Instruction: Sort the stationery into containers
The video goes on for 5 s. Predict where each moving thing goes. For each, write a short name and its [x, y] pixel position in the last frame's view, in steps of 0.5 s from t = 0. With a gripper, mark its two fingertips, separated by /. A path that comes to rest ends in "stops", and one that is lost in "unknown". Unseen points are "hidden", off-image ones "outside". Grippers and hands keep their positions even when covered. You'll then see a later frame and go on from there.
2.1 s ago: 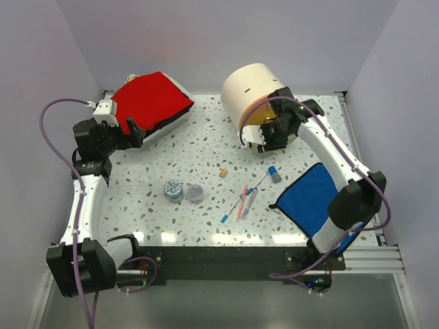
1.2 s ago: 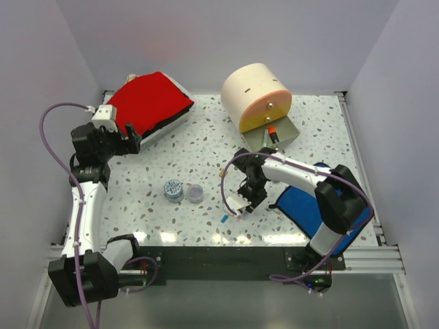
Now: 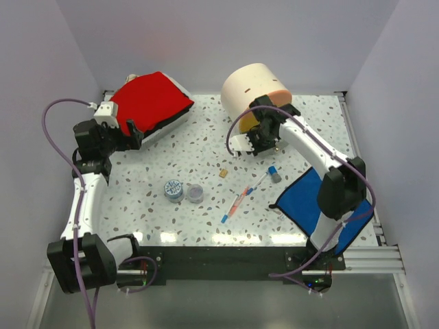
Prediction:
salmon pink pen: [239, 202] [239, 202] [239, 202] [239, 202] [239, 202] [239, 199] [244, 180] [261, 143] [270, 143] hidden hidden
white pen with light blue cap: [230, 208] [230, 208] [230, 208] [230, 208] [228, 206] [221, 202] [216, 201] stops
robot's right gripper: [260, 148]/[260, 148] [271, 140]/[269, 135] [271, 141]/[269, 133] [246, 194]/[240, 187] [242, 200]/[237, 195] [241, 199]/[240, 197] [240, 173]/[240, 172] [264, 141]/[263, 140] [268, 137]/[265, 130] [269, 163]/[265, 156] [264, 189]/[258, 183]

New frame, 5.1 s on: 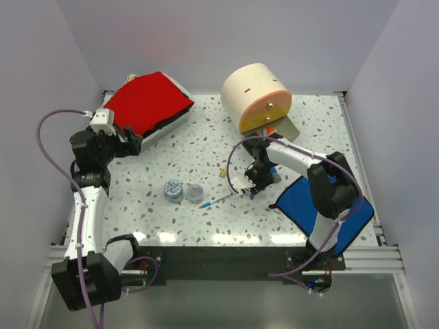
white marker with dark blue cap: [259, 185] [259, 183] hidden [270, 141] hidden [261, 138] stops
white pen with light blue cap: [216, 201] [216, 201] [216, 201] [216, 201] [216, 201] [216, 201] [216, 201] [218, 199] [218, 198] [218, 198] [224, 212]
short blue and grey cylinder: [274, 174] [280, 173] [285, 170] [287, 168] [288, 168] hidden [295, 164] stops
robot's left gripper: [118, 137]/[141, 137] [119, 138]/[142, 138] [119, 132]/[141, 132] [118, 128]/[140, 128] [118, 131]/[141, 131] [118, 132]/[141, 133] [119, 138]/[142, 138] [120, 139]/[142, 139] [120, 133]/[142, 133] [120, 135]/[142, 134] [120, 137]/[142, 137]
robot's right gripper: [261, 190]/[256, 184] [258, 186]/[257, 185] [253, 140]/[253, 140] [265, 136]/[263, 130] [249, 153]/[247, 144] [232, 194]/[229, 187] [221, 204]/[218, 196] [218, 197]/[218, 197] [232, 172]/[230, 163] [226, 196]/[224, 187] [221, 197]/[219, 190]

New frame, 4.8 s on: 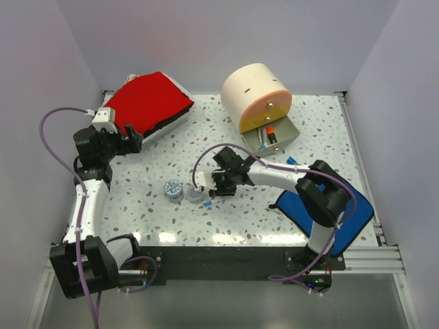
white pen with light blue cap: [219, 198] [230, 234] [233, 244] [233, 243] [233, 243] hidden hidden hidden hidden hidden [268, 142]
robot's left gripper: [120, 136]/[142, 136] [120, 138]/[142, 138] [121, 138]/[143, 138] [120, 143]/[142, 142] [117, 143]/[140, 142] [108, 142]/[134, 141] [102, 142]/[129, 141] [103, 140]/[129, 140] [104, 126]/[130, 127] stops
robot's right gripper: [220, 195]/[218, 188] [221, 194]/[219, 186] [239, 213]/[236, 204] [237, 235]/[236, 222] [231, 240]/[231, 227] [229, 244]/[230, 233] [224, 246]/[225, 236] [226, 231]/[226, 230] [248, 169]/[248, 169] [264, 137]/[264, 136] [264, 133]/[264, 125]

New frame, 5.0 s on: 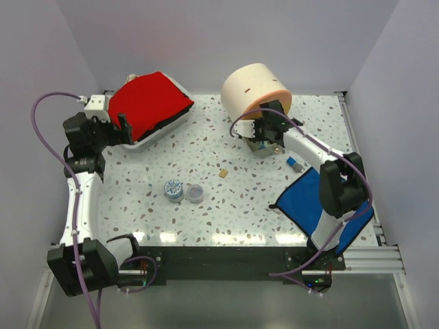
grey-green drawer: [271, 136] [271, 136] [270, 136] [264, 126] [261, 121] stops
robot's left gripper: [106, 125]/[131, 126] [131, 123]/[153, 129] [138, 120]/[159, 126] [139, 120]/[159, 126] [139, 118]/[160, 125] [140, 118]/[160, 125] [147, 120]/[167, 127] stops
robot's right gripper: [264, 133]/[264, 126] [279, 131]/[279, 131] [274, 148]/[274, 148] [268, 134]/[268, 134] [266, 128]/[266, 128] [271, 135]/[277, 125] [268, 132]/[281, 125] [266, 118]/[276, 113] [266, 118]/[275, 114] [264, 118]/[273, 115] [266, 118]/[271, 116]

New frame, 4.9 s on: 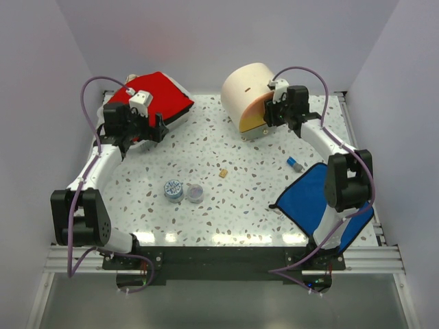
yellow drawer: [262, 112] [263, 115] [272, 127] stops
robot's left gripper: [149, 123]/[168, 130] [149, 123]/[168, 129] [150, 127]/[169, 133] [150, 126]/[169, 132] [146, 120]/[167, 128] [125, 131]/[148, 131] [112, 134]/[137, 133] [113, 136]/[137, 135] [116, 135]/[140, 134] [121, 132]/[143, 131] [122, 127]/[144, 126]
robot's right gripper: [265, 119]/[272, 116] [268, 121]/[271, 120] [276, 139]/[279, 137] [274, 143]/[284, 139] [279, 159]/[293, 147] [229, 178]/[230, 158] [202, 203]/[196, 180] [196, 203]/[190, 183] [199, 192]/[195, 179] [229, 113]/[232, 97] [252, 120]/[256, 105]

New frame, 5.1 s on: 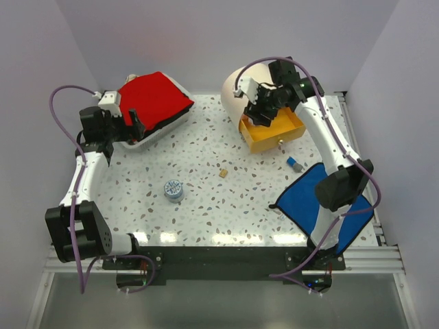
robot's left gripper: [122, 127]/[144, 126] [122, 127]/[144, 126] [123, 127]/[145, 127] [125, 126]/[147, 126] [124, 125]/[146, 125] [110, 129]/[133, 127] [100, 138]/[125, 135] [100, 142]/[125, 139] [103, 142]/[128, 139] [103, 143]/[128, 140] [107, 147]/[132, 145]
robot's right gripper: [255, 122]/[259, 107] [256, 131]/[259, 118] [256, 135]/[260, 122] [258, 129]/[267, 110] [233, 159]/[231, 135] [201, 190]/[190, 170] [178, 196]/[168, 175] [177, 198]/[169, 179] [178, 198]/[170, 181] [178, 201]/[173, 183] [177, 200]/[172, 186]

